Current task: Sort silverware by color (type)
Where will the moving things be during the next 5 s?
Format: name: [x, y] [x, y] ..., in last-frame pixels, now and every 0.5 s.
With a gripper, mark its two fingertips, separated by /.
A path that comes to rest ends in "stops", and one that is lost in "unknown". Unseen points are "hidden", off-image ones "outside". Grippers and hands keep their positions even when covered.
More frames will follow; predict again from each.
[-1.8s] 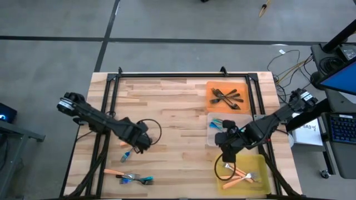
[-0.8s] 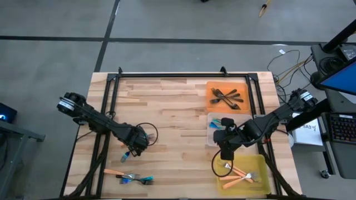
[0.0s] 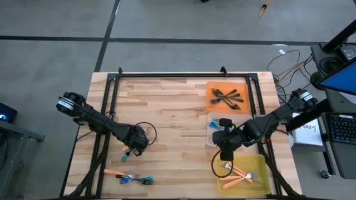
wooden-handled fork: [137, 139] [135, 137] [155, 119] [168, 108] [176, 103] [184, 104] [183, 106] [189, 111] [214, 133] [240, 156] [245, 168]
robot's left gripper: [132, 142]/[133, 143] [131, 140]/[132, 140] [160, 124]/[161, 125] [172, 113]/[172, 113] [179, 106]/[180, 107] [183, 105]/[184, 106] [183, 105]/[184, 105] [187, 108]/[190, 111] [174, 110]/[178, 115] [158, 112]/[162, 117] [156, 115]/[160, 120]
robot's right gripper: [215, 142]/[215, 141] [213, 140]/[213, 138] [195, 121]/[195, 120] [186, 111]/[189, 107] [181, 99]/[184, 95] [181, 98]/[183, 94] [182, 96]/[182, 95] [183, 95]/[183, 95] [208, 102]/[208, 102] [228, 148]/[228, 148] [236, 167]/[236, 166]

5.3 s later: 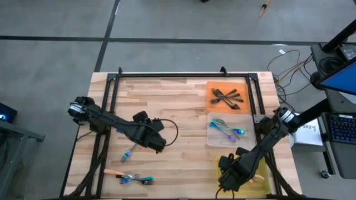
wooden-handled fork: [249, 174] [246, 183] stops
robot's left gripper: [152, 124]/[156, 129] [144, 138]/[147, 143] [129, 147]/[133, 151] [130, 148]/[134, 152] [129, 148]/[131, 151] [132, 151]/[133, 152] [140, 150]/[140, 150] [139, 148]/[139, 148] [132, 151]/[135, 154] [130, 150]/[133, 153] [131, 153]/[131, 153]
robot's right gripper: [237, 170]/[237, 170] [233, 167]/[234, 164] [221, 153]/[222, 148] [219, 149]/[220, 146] [216, 148]/[216, 144] [205, 132]/[206, 128] [204, 114]/[205, 110] [208, 109]/[210, 106] [209, 108]/[211, 103] [209, 111]/[211, 106] [208, 111]/[210, 106]

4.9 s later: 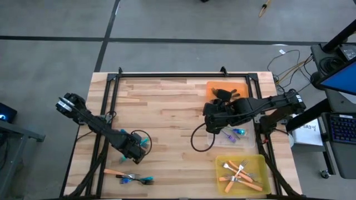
iridescent blue fork: [135, 149] [134, 149] [146, 136] [159, 123] [170, 111] [172, 111] [173, 112] [174, 114] [188, 117] [206, 122] [224, 126]
robot's left gripper: [130, 153]/[131, 154] [131, 153]/[131, 153] [154, 136]/[154, 136] [163, 120]/[163, 120] [169, 113]/[169, 113] [171, 114]/[171, 114] [175, 115]/[175, 115] [176, 115]/[176, 115] [175, 113]/[177, 114] [172, 113]/[175, 115] [169, 112]/[171, 113]
robot's right gripper: [209, 111]/[210, 106] [208, 111]/[210, 106] [206, 106]/[208, 102] [179, 111]/[181, 107] [176, 114]/[177, 110] [175, 114]/[176, 108] [175, 110]/[177, 104] [176, 107]/[176, 106] [177, 105]/[177, 105] [207, 105]/[207, 105] [225, 116]/[226, 116]

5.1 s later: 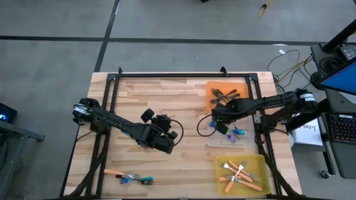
robot's left gripper: [167, 115]/[169, 117] [146, 134]/[147, 137] [139, 146]/[139, 147] [138, 140]/[138, 141] [142, 141]/[141, 143] [146, 140]/[146, 142] [140, 146]/[140, 147] [141, 141]/[141, 145] [139, 139]/[139, 144] [140, 141]/[140, 143] [141, 140]/[141, 140]
robot's right gripper: [224, 118]/[224, 117] [219, 118]/[220, 114] [215, 115]/[216, 111] stops

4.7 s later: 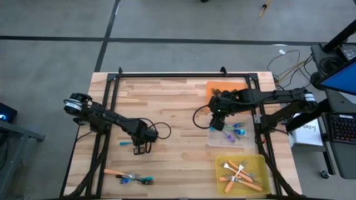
iridescent blue fork: [136, 142] [143, 141] [166, 121] [172, 112] [175, 112] [178, 113] [182, 114] [184, 114] [196, 115] [217, 120] [223, 127]
robot's left gripper: [140, 141]/[140, 142] [147, 139]/[147, 140] [169, 118]/[169, 118] [174, 105]/[174, 105] [179, 108]/[179, 108] [180, 109]/[180, 109] [187, 111]/[187, 111] [187, 110]/[187, 110] [185, 109]/[188, 112] [174, 108]/[177, 112] [158, 121]/[160, 125]
robot's right gripper: [213, 115]/[214, 111] [213, 115]/[214, 111] [206, 112]/[208, 108] [184, 114]/[186, 110] [185, 110]/[187, 105] [184, 110]/[186, 105] [183, 107]/[185, 103] [184, 104]/[184, 104] [185, 104]/[185, 103] [212, 104]/[212, 104] [222, 117]/[222, 117]

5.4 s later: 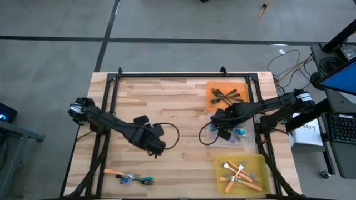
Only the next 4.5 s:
wooden-handled fork: [122, 174] [122, 174] [122, 174] [122, 174] [122, 174] [123, 173] [124, 172] [125, 172] [125, 169] [132, 151]
robot's left gripper: [152, 131]/[153, 136] [133, 168]/[133, 174] [123, 176]/[124, 180] [123, 172]/[124, 176] [124, 171]/[124, 175] [125, 172]/[125, 175] [129, 169]/[130, 171] [130, 167]/[131, 169] [130, 166]/[130, 166] [145, 152]/[145, 152]
robot's right gripper: [227, 124]/[228, 122] [219, 123]/[220, 121] [212, 123]/[213, 121] [211, 124]/[212, 121] [209, 123]/[210, 120] [208, 123]/[209, 120] stops

